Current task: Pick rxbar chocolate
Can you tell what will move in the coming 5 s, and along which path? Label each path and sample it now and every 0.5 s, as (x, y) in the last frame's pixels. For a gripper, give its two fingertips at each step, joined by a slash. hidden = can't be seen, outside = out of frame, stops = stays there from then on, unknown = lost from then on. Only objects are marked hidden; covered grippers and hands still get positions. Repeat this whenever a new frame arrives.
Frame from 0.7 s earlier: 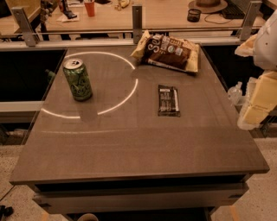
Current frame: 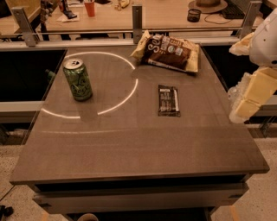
robot gripper: (234, 119)/(231, 50) (215, 114)/(214, 54) (195, 109)/(198, 57) (175, 107)/(182, 59) (162, 110)/(168, 66) (160, 118)/(164, 77) (162, 122)/(165, 82) (166, 123)/(168, 82) (168, 120)/(170, 81) (169, 117)/(170, 81) (169, 113)/(170, 84)

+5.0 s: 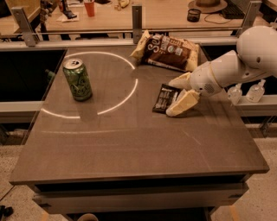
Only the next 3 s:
dark chocolate rxbar: (167, 100) (167, 99) (167, 99) (174, 89) (181, 79) (195, 53) (194, 41)
robot gripper: (169, 113)/(170, 84) (168, 111)/(169, 85) (168, 108)/(168, 87) (176, 98)/(177, 77) (184, 88)/(186, 66) (198, 64)/(201, 41) (198, 52)/(200, 28)

